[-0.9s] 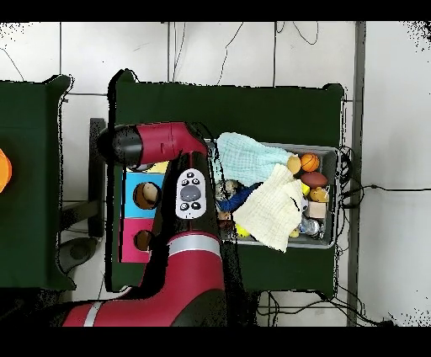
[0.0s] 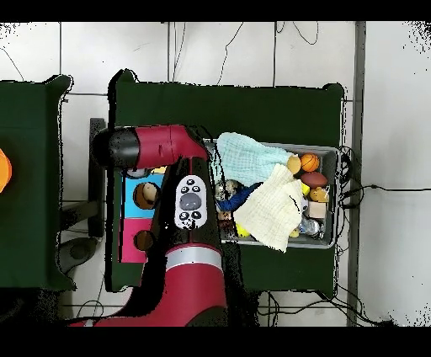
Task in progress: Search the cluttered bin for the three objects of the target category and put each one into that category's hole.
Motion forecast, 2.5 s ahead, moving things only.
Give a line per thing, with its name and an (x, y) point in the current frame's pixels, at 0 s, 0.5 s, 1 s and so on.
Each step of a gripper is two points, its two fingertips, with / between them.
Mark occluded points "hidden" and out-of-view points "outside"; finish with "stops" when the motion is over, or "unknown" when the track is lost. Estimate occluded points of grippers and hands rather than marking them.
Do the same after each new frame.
gripper: (155, 154)/(155, 154) (150, 154)/(150, 154) (148, 152)/(148, 152) (147, 156)/(147, 156) (169, 154)/(169, 154) (223, 144)/(223, 144)

